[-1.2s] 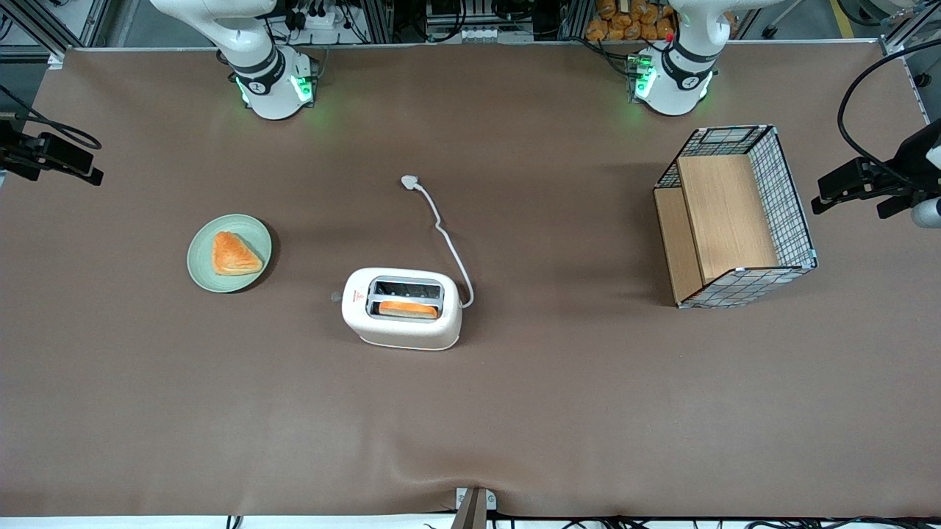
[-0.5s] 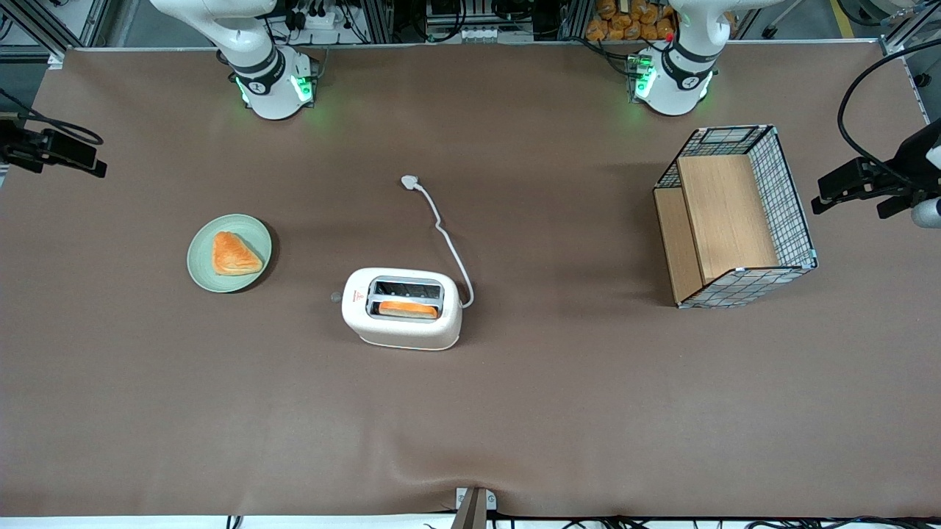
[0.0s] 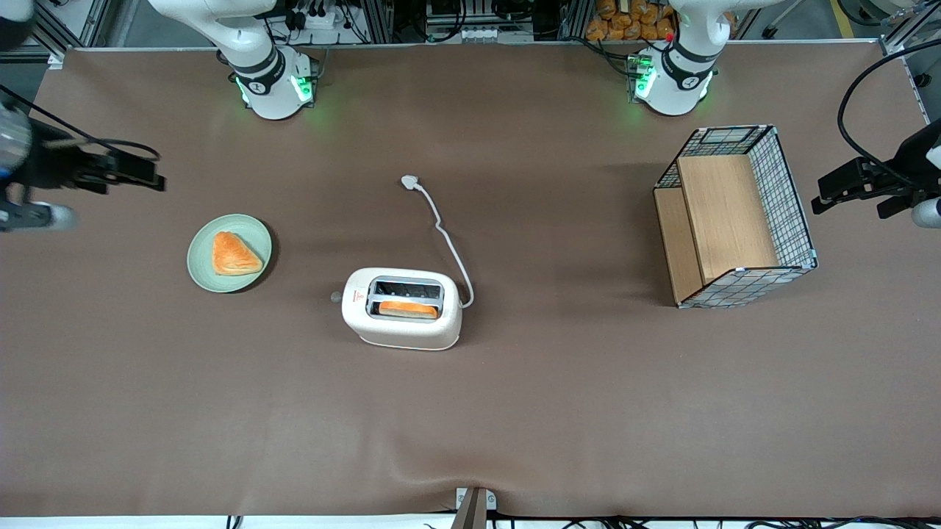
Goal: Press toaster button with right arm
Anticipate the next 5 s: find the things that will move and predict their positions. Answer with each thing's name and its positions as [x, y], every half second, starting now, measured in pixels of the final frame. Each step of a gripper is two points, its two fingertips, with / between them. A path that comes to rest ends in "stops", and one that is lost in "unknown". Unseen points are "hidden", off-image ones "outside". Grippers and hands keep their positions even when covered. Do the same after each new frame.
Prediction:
gripper: [111, 188]/[163, 185] [201, 225]/[245, 219] [264, 253]/[286, 252] [307, 272]/[307, 272] [325, 291]/[325, 291] [332, 299]/[333, 298] [335, 300]/[335, 300] [341, 306]/[341, 305] stops

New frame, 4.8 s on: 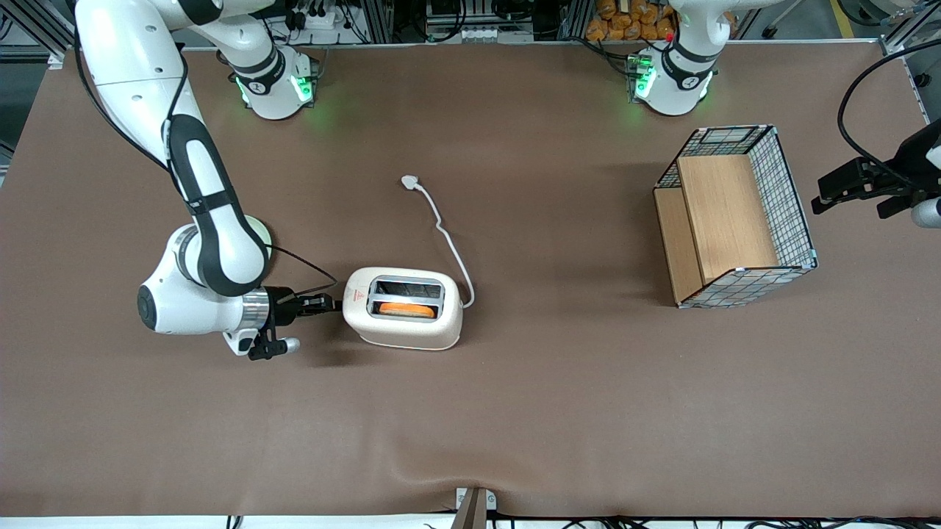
gripper: [342, 305]/[343, 305] [342, 306]/[343, 306] [318, 309]/[319, 309] [267, 317]/[285, 310] [213, 315]/[248, 299] [168, 293]/[212, 278] [102, 273]/[155, 260] [64, 245]/[118, 239] [58, 218]/[112, 219] [34, 198]/[91, 200] [33, 199]/[90, 200]

